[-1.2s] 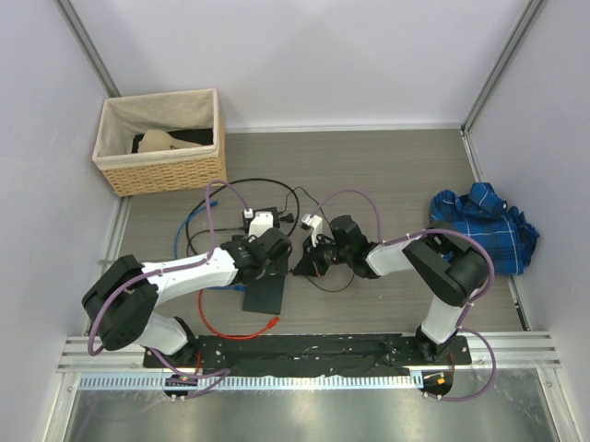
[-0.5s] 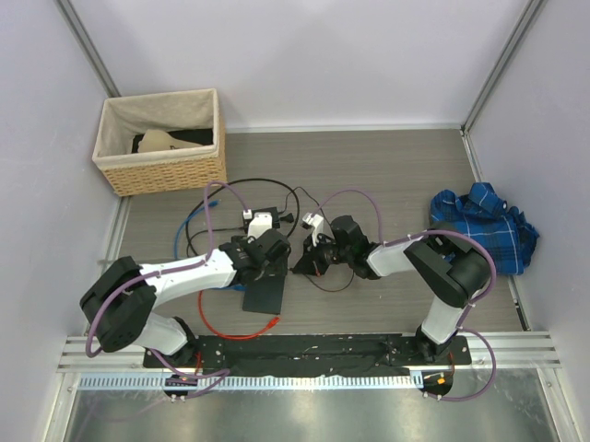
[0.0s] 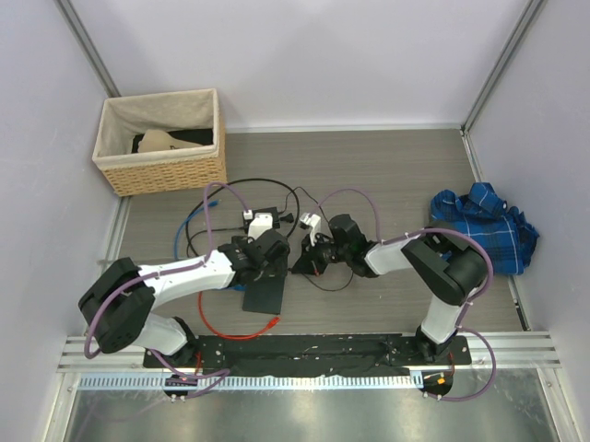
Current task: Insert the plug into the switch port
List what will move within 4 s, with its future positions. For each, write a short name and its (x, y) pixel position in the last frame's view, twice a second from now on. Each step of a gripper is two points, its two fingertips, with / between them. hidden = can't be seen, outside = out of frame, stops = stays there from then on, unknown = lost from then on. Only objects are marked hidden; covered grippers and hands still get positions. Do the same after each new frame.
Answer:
robot's left gripper: (248, 265)/(280, 266) (249, 265)/(280, 268) (249, 265)/(280, 269) (251, 266)/(281, 271) (252, 267)/(282, 272) (252, 266)/(282, 271) (238, 248)/(269, 248) (145, 213)/(184, 201) (78, 233)/(117, 218)
robot's right gripper: (293, 269)/(293, 269) (290, 269)/(290, 269) (290, 268)/(290, 268) (289, 268)/(290, 268) (288, 268)/(288, 268) (288, 268)/(288, 268) (303, 230)/(315, 221) (402, 171)/(438, 178) (456, 174)/(496, 191)

